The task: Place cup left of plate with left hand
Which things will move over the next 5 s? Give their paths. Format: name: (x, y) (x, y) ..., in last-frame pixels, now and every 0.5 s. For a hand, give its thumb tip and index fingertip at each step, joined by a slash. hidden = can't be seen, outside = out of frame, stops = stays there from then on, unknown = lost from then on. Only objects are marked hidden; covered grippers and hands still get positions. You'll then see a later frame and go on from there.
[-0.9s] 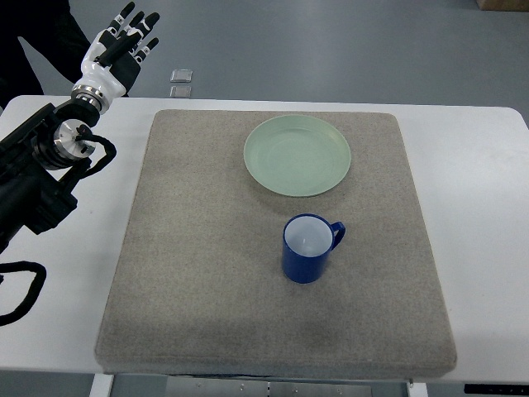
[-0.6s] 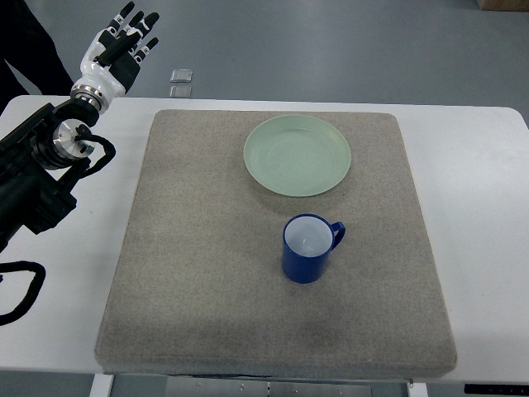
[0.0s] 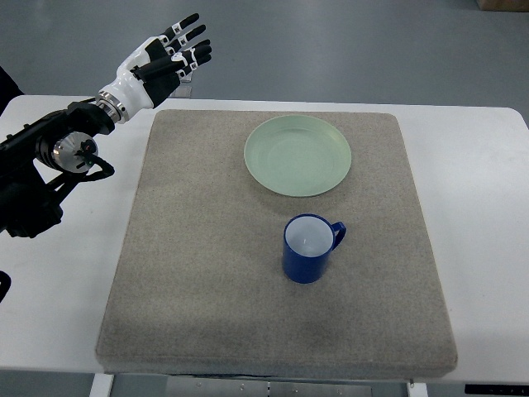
blue mug: (310, 247) (310, 247) (310, 247) (310, 247) (310, 247) (310, 247) (310, 247) (309, 251) (308, 256) (303, 235) (286, 185)
black and white robot hand: (209, 50)/(197, 16) (213, 138)/(230, 86) (223, 191)/(247, 136) (250, 227)/(281, 170) (272, 256)/(308, 196) (286, 271)/(323, 213) (295, 275)/(332, 217) (299, 271)/(333, 222) (302, 266)/(332, 228) (300, 243)/(325, 205) (288, 192)/(302, 151)

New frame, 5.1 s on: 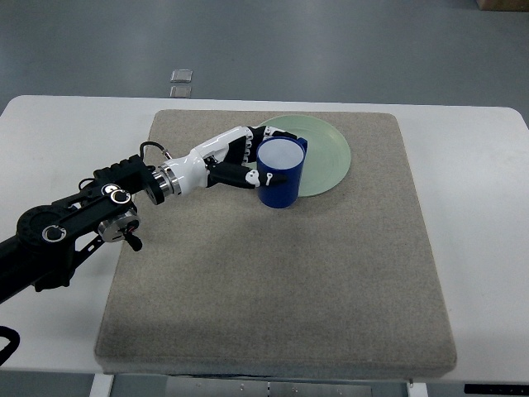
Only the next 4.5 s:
blue mug: (281, 172) (236, 146) (204, 131) (193, 136) (189, 134) stops
black and white robot hand: (284, 179)/(296, 137) (243, 149)/(245, 111) (213, 132)/(209, 97) (202, 136)/(196, 101) (200, 138)/(187, 94) (181, 107)/(160, 61) (149, 50)/(121, 11) (137, 13)/(98, 1) (154, 25)/(127, 6) (163, 27)/(136, 6)

